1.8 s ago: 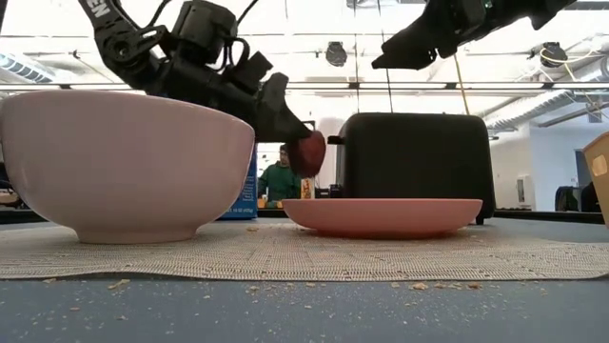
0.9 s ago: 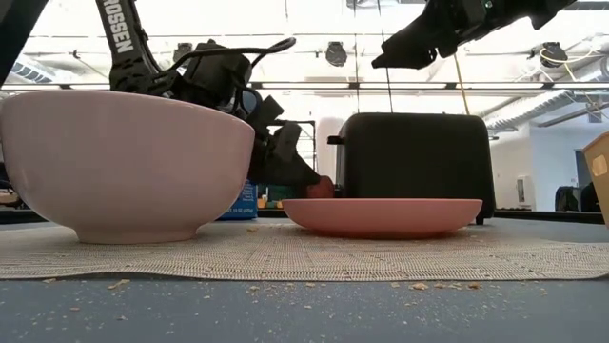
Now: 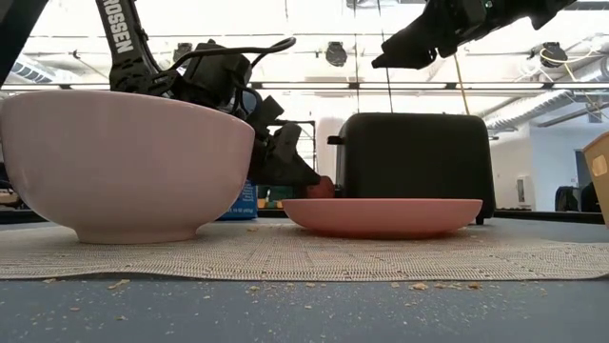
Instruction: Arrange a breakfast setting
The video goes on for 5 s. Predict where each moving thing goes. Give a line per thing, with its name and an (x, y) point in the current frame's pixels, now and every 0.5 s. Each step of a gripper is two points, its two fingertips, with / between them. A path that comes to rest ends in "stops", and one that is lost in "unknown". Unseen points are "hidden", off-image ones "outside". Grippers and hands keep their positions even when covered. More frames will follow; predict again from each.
robot's left gripper: (304, 184)/(318, 181) (301, 187)/(320, 183) (299, 187)/(322, 183) (298, 187)/(322, 183) (290, 190)/(313, 189) (262, 165)/(283, 159) (222, 73)/outside outside outside outside outside

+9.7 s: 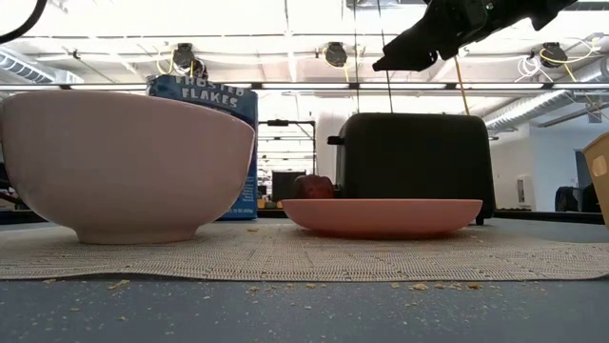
robot's left gripper: outside outside outside outside outside outside outside (20, 172)/(25, 172) (44, 201)/(49, 201) (21, 212)/(27, 212) (17, 205)/(22, 204)

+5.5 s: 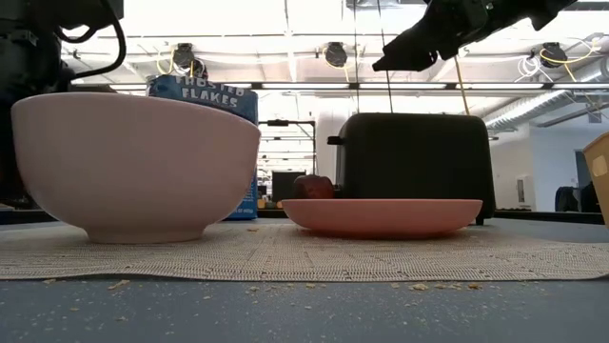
robot's left gripper: (9, 203)/(14, 203) (2, 205)/(7, 205) outside/(15, 204) outside/(11, 202) outside (132, 60)/(128, 49) (150, 25)/(148, 19) (138, 11)/(137, 6) (127, 29)/(126, 24) (149, 73)/(148, 69) (153, 85)/(151, 83)

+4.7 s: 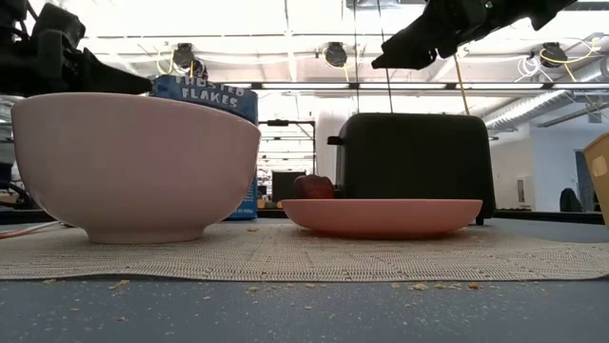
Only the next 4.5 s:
robot's right gripper: (386, 49)/(380, 61) (388, 37)/(383, 51) (436, 6)/(433, 12) (472, 26)/(471, 28) (466, 81)/(465, 82) (470, 84)/(469, 86) (474, 92)/(472, 93) (470, 96)/(469, 97) stops

